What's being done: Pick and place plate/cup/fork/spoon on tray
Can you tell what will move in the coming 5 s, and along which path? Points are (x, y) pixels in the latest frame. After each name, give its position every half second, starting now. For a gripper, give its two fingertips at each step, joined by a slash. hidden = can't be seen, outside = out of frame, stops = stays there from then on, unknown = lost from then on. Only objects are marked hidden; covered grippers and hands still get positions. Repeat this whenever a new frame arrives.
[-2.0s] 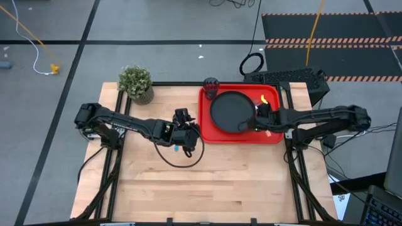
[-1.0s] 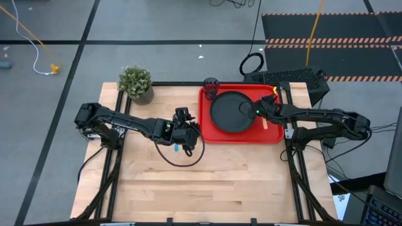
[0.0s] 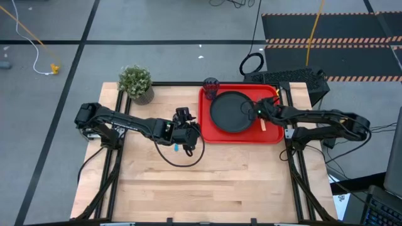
robot's left gripper: (196, 117)/(198, 128) (196, 117)/(198, 128) (196, 117)/(198, 128) (196, 117)/(198, 128) (196, 117)/(198, 129) (190, 127)/(191, 138) (178, 136)/(181, 146) (180, 137)/(183, 147) stops
robot's right gripper: (258, 109)/(259, 109) (256, 109)/(257, 109) (254, 108)/(256, 108) (253, 107)/(257, 106) (258, 118)/(263, 117) (252, 125)/(255, 123) (241, 119)/(245, 118) (243, 115)/(244, 115) (248, 114)/(248, 114) (249, 114)/(249, 114) (247, 109)/(247, 109)

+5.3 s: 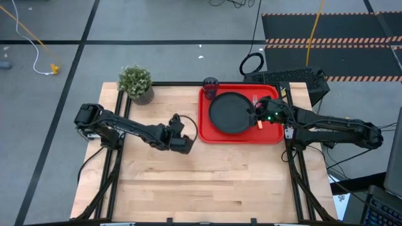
spoon with blue handle: (177, 132) (177, 132) (177, 132) (175, 132) (175, 132) (176, 128) (186, 120) (197, 115) (202, 113) (204, 114) (205, 116)
robot's left gripper: (177, 131)/(186, 137) (172, 128)/(182, 131) (172, 127)/(180, 130) (172, 129)/(176, 130) (174, 129)/(176, 130) (175, 126)/(175, 126) (187, 116)/(187, 117) (202, 110)/(202, 110) (205, 109)/(206, 110) (207, 110)/(207, 111) (208, 112)/(208, 112)
robot's right gripper: (246, 109)/(246, 109) (245, 108)/(245, 108) (245, 108)/(245, 108) (245, 109)/(245, 109) (245, 109)/(245, 109) (244, 109)/(244, 109) (228, 121)/(229, 120) (211, 130)/(212, 125) (200, 134)/(202, 127) (200, 130)/(202, 124) (201, 128)/(201, 127)

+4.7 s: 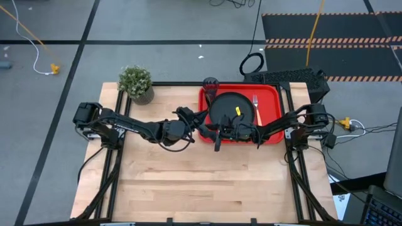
spoon with blue handle: (204, 114) (206, 117) (214, 122) (219, 127) (219, 129) (219, 129) (220, 129) (210, 117) (212, 119) stops
robot's left gripper: (207, 111)/(208, 111) (208, 113)/(208, 113) (210, 120)/(214, 125) (214, 127)/(217, 134) (217, 133)/(219, 141) (222, 134)/(223, 139) (222, 135)/(222, 135) (213, 118)/(213, 119) (214, 121)/(214, 121) (214, 122)/(214, 122) (211, 119)/(211, 119)
robot's right gripper: (201, 129)/(202, 125) (201, 127)/(201, 127) (208, 127)/(208, 127) (216, 135)/(216, 135) (217, 138)/(217, 138) (217, 139)/(217, 139) (217, 137)/(216, 136) (222, 119)/(224, 115) (219, 116)/(222, 112) (215, 119)/(218, 114) (215, 119)/(218, 114)

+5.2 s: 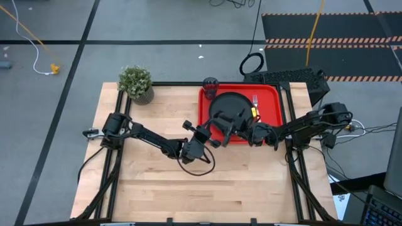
spoon with blue handle: (214, 121) (215, 122) (217, 122) (219, 121) (223, 120) (238, 118) (252, 116) (259, 114) (267, 112) stops
robot's left gripper: (211, 119)/(211, 119) (211, 121)/(211, 121) (213, 122)/(213, 122) (213, 122)/(216, 124) (208, 126)/(214, 131) (200, 126)/(205, 130) (198, 127)/(204, 131) stops
robot's right gripper: (214, 120)/(217, 115) (213, 122)/(216, 116) (214, 120)/(215, 118) (214, 119)/(214, 118) (218, 117)/(218, 117) (234, 114)/(235, 114) (248, 112)/(248, 112) (258, 107)/(258, 107) (263, 108)/(263, 108) (267, 107)/(267, 107) (267, 110)/(267, 110)

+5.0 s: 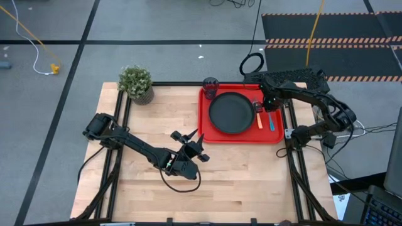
robot's left gripper: (198, 129)/(204, 133) (198, 129)/(204, 133) (198, 129)/(204, 133) (198, 129)/(204, 133) (199, 128)/(204, 134) (192, 117)/(197, 123) (192, 117)/(195, 124) (188, 117)/(191, 123) (183, 116)/(186, 123) (180, 118)/(181, 122) (174, 117)/(174, 117)
robot's right gripper: (267, 110)/(267, 110) (265, 109)/(265, 109) (264, 106)/(266, 106) (261, 105)/(263, 105) (252, 101)/(254, 100) (249, 108)/(250, 107) (247, 115)/(248, 113) (244, 120)/(244, 117) (242, 123)/(243, 121) (243, 125)/(243, 125) (244, 128)/(244, 128)

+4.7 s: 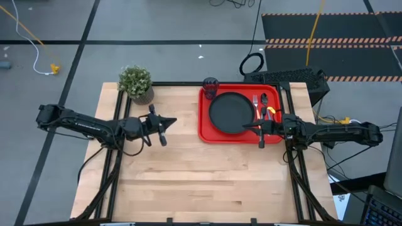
robot's left gripper: (177, 119)/(178, 120) (174, 117)/(174, 117) (174, 115)/(175, 116) (174, 114)/(174, 114) (174, 111)/(174, 111) (174, 111)/(174, 111) (174, 111)/(174, 111) (174, 112)/(174, 112) (174, 112)/(174, 112) (173, 116)/(173, 116) (171, 122)/(171, 122)
robot's right gripper: (243, 125)/(243, 125) (244, 130)/(244, 130) (248, 129)/(248, 129) (252, 125)/(252, 125) (251, 134)/(251, 134) (255, 132)/(255, 132) (253, 134)/(253, 134) stops

